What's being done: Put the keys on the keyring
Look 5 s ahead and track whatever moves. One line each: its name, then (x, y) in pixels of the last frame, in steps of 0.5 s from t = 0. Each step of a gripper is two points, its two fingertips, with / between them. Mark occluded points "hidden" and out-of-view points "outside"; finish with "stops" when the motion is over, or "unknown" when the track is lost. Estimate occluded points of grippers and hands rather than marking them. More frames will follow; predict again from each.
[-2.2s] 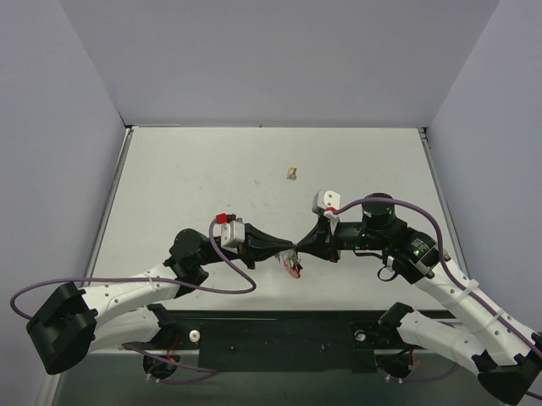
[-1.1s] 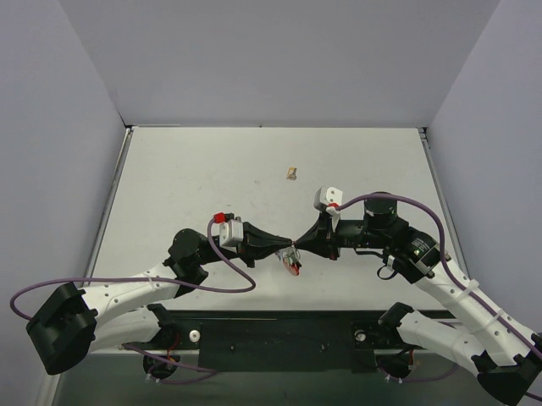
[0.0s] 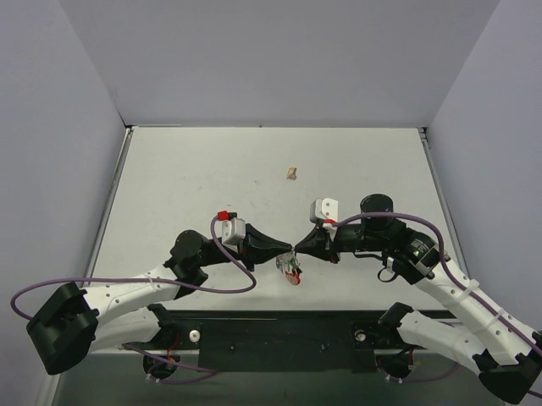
robot's right gripper: (295, 249)/(295, 246) (296, 254)/(296, 251) (295, 259)/(295, 255) (305, 258)/(306, 235) (298, 253)/(300, 231) (294, 248)/(295, 239) (294, 245)/(294, 242) (292, 246)/(292, 243) (299, 251)/(300, 232) (296, 252)/(296, 244) (294, 253)/(294, 245)

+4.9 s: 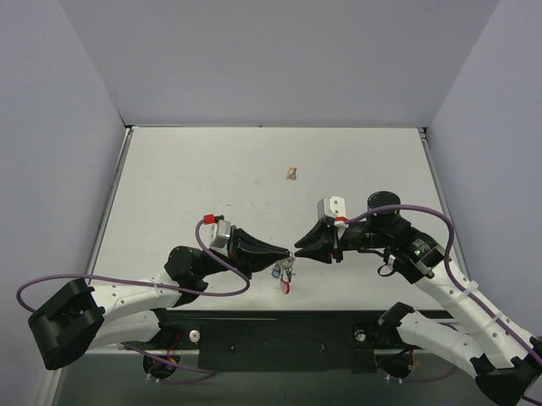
keyring with keys and red tag: (285, 271) (285, 271) (286, 270) (286, 269) (286, 268) (286, 270) (294, 273) (312, 279) (325, 284) stops
robot's left gripper: (288, 252)/(288, 252) (288, 252)/(288, 252) (288, 251)/(288, 251) (288, 249)/(288, 249) (288, 249)/(288, 249) (287, 248)/(287, 248) (278, 242)/(279, 252) (283, 235)/(288, 256) (312, 255)/(314, 268) (324, 263)/(325, 273) (327, 267)/(328, 275)
robot's right gripper: (295, 252)/(294, 244) (293, 256)/(292, 247) (290, 254)/(290, 248) (290, 254)/(290, 248) (289, 252)/(289, 248) (289, 253)/(289, 250) (295, 261)/(295, 257) (315, 265)/(314, 262) (334, 274)/(334, 271) stops

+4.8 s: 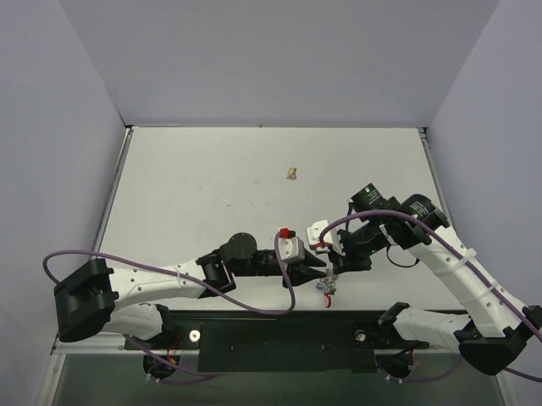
keyring with keys and red tag: (327, 285) (327, 286) (327, 286) (328, 286) (322, 283) (316, 280) (312, 277) (307, 274) (306, 273) stops
robot's left gripper: (326, 265)/(327, 274) (328, 269)/(329, 275) (329, 269)/(330, 273) (331, 270)/(331, 270) (326, 268)/(326, 268) (318, 263)/(318, 263) (313, 261)/(313, 261) (310, 257)/(310, 257) (309, 255)/(309, 255) stops
robot's right gripper: (335, 272)/(334, 269) (335, 272)/(334, 269) (334, 272)/(333, 269) (334, 272)/(333, 269) (333, 272)/(331, 261) (330, 280)/(327, 264) (317, 264)/(317, 253) (317, 268)/(316, 257) (314, 264)/(314, 259) (312, 264)/(312, 261) (311, 265)/(311, 262)

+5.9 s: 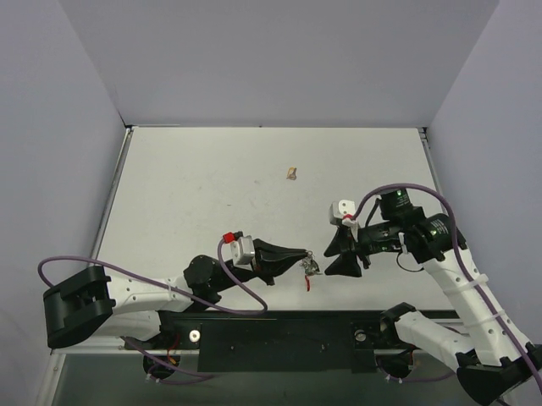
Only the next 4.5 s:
robot's right gripper: (325, 271)/(324, 255) (332, 273)/(327, 254) (316, 257)/(315, 246) (315, 261)/(314, 251) (316, 264)/(314, 253) (314, 263)/(312, 253) (312, 259)/(311, 254) stops

